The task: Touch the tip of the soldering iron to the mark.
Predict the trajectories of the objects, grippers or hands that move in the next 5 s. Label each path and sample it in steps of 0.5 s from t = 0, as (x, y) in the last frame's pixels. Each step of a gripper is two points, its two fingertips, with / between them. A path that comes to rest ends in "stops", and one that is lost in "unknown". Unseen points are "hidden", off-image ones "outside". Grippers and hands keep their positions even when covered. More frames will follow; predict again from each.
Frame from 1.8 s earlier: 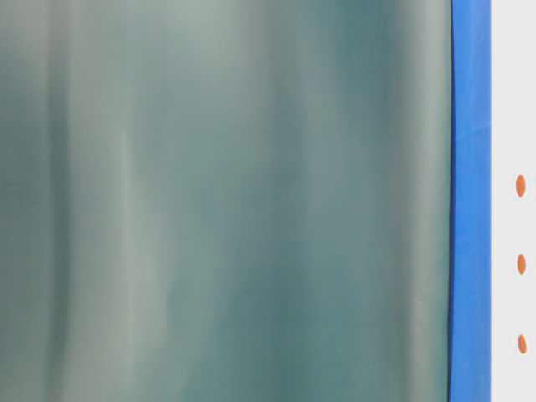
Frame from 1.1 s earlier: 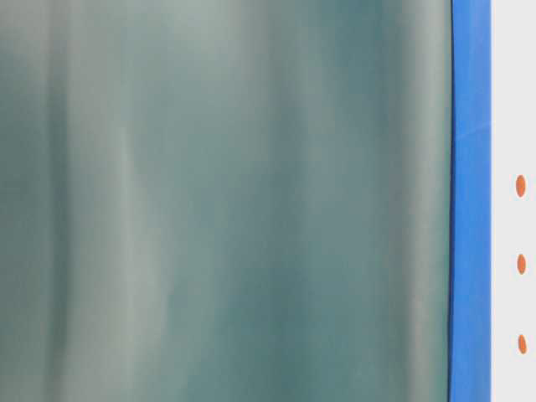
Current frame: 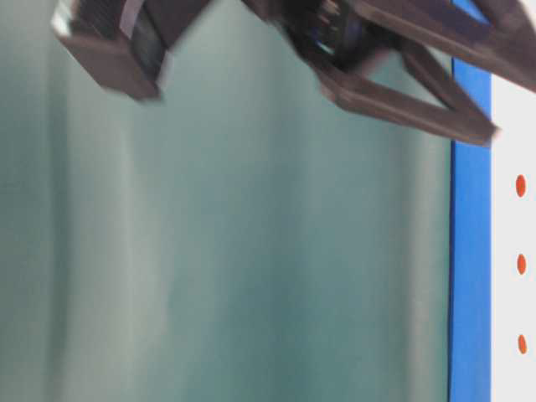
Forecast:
red soldering iron: hidden hidden hidden hidden hidden (424, 199) (403, 193) (360, 183) (346, 175) (354, 166) (365, 153)
black robot gripper: (534, 88)/(494, 134) outside outside outside outside (461, 137)/(448, 151) (434, 141)/(423, 153) (381, 154)/(373, 160) (364, 152)/(358, 157) (371, 142)/(364, 147) (380, 127)/(373, 133)

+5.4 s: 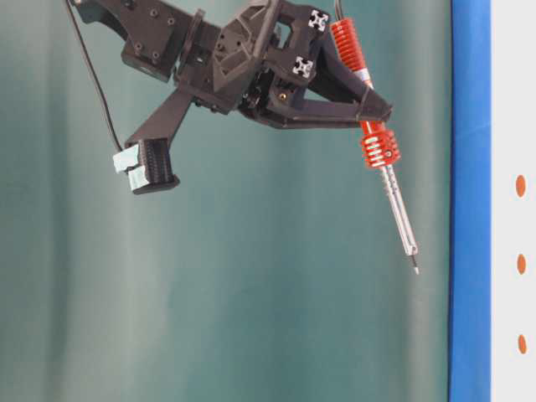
red soldering iron: (377, 139) (395, 152) (453, 197) (471, 209) (476, 211) (476, 213) (448, 209) (419, 204) (384, 186) (349, 169) (355, 102)
black robot gripper: (390, 111)/(384, 117) (408, 123)/(400, 129) (467, 169)/(458, 175) (486, 181)/(476, 187) (492, 183)/(482, 189) (493, 185)/(483, 190) (463, 182)/(454, 188) (433, 177)/(425, 183) (398, 159)/(391, 165) (363, 141)/(357, 147) (369, 72)/(363, 79)

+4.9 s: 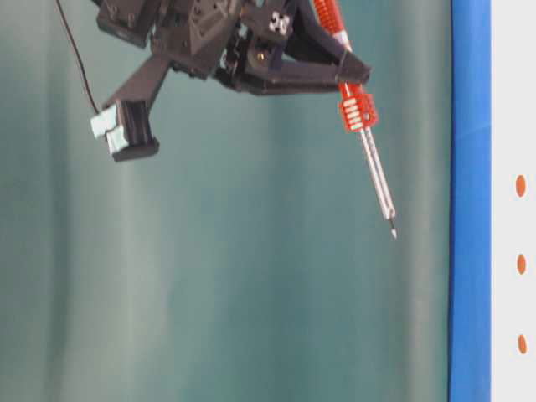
red soldering iron: (355, 102) (355, 98) (400, 112) (462, 131) (475, 135) (473, 135) (474, 134) (475, 133) (476, 133) (443, 128) (357, 127)
black robot gripper: (369, 73)/(363, 80) (369, 69)/(362, 76) (412, 81)/(404, 89) (476, 101)/(467, 108) (491, 105)/(481, 112) (489, 105)/(480, 111) (489, 104)/(480, 111) (491, 103)/(481, 110) (491, 102)/(482, 109) (455, 99)/(447, 106) (371, 98)/(365, 105)

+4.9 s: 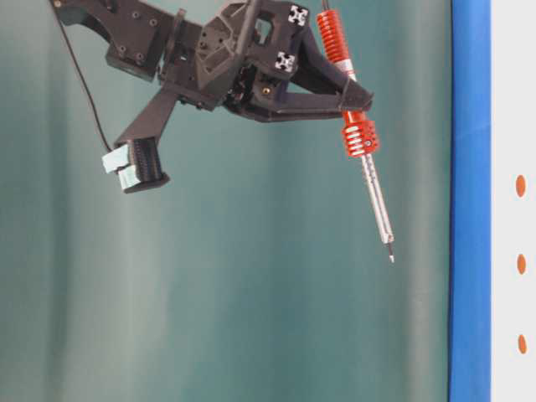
red soldering iron: (358, 129) (355, 118) (380, 86) (404, 53) (427, 42) (448, 46) (468, 50) (476, 52) (476, 52) (476, 52) (454, 52)
black robot gripper: (372, 100)/(365, 106) (369, 88)/(363, 95) (393, 54)/(385, 62) (416, 20)/(409, 29) (439, 9)/(431, 18) (461, 13)/(452, 22) (483, 18)/(474, 27) (491, 19)/(482, 28) (491, 19)/(482, 28) (491, 19)/(482, 28) (469, 20)/(460, 29)

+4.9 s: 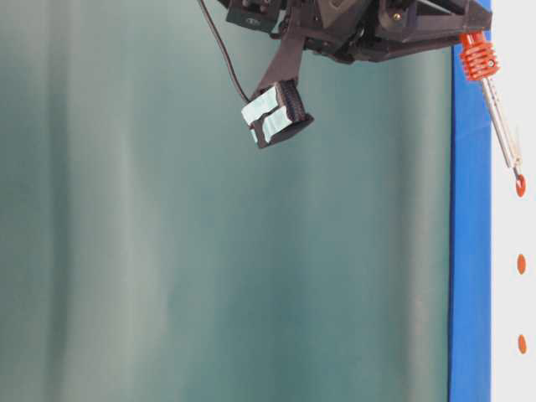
red soldering iron: (476, 52) (370, 53) (312, 37) (301, 33) (306, 9) (375, 20) (403, 25) (424, 84) (429, 218) (450, 244) (534, 218)
black robot gripper: (491, 19)/(482, 28) (385, 23)/(377, 30) (326, 6)/(319, 14) (316, 2)/(310, 10) outside outside outside (459, 14)/(446, 28) (466, 159)/(451, 169) (482, 195)/(468, 204) (534, 205)/(534, 214)

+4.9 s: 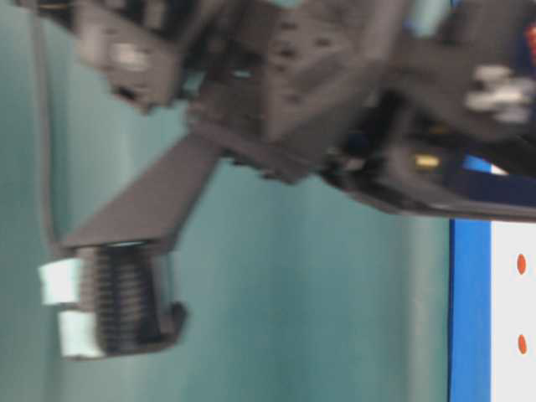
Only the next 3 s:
black robot gripper: (534, 205)/(534, 214) outside outside outside outside (534, 180)/(534, 197) (534, 140)/(511, 165)

